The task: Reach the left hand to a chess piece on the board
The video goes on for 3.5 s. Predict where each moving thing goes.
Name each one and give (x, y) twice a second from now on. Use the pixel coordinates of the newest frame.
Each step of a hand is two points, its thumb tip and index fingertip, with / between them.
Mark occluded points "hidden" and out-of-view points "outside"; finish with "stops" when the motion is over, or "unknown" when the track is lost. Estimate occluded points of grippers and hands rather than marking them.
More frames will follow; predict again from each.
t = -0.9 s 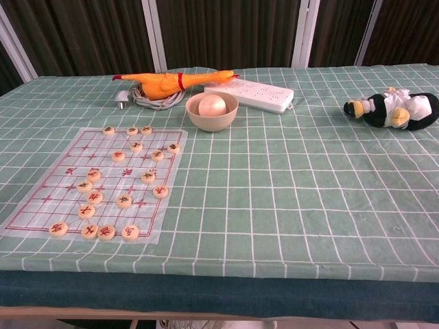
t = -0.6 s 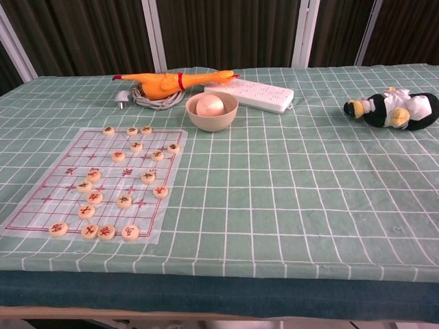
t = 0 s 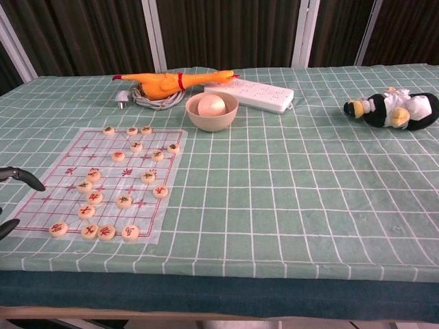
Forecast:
round wooden chess piece with red character: (58, 229) (58, 229) (56, 230) (57, 230) (60, 216) (62, 207) (65, 208) (66, 208)
left robot hand: (19, 221)/(44, 189) (45, 232)/(66, 206) (51, 237)/(67, 219) (51, 237)/(65, 222) (55, 223)/(68, 208) (57, 214)/(69, 199) (57, 214)/(70, 198) (48, 203)/(64, 184)

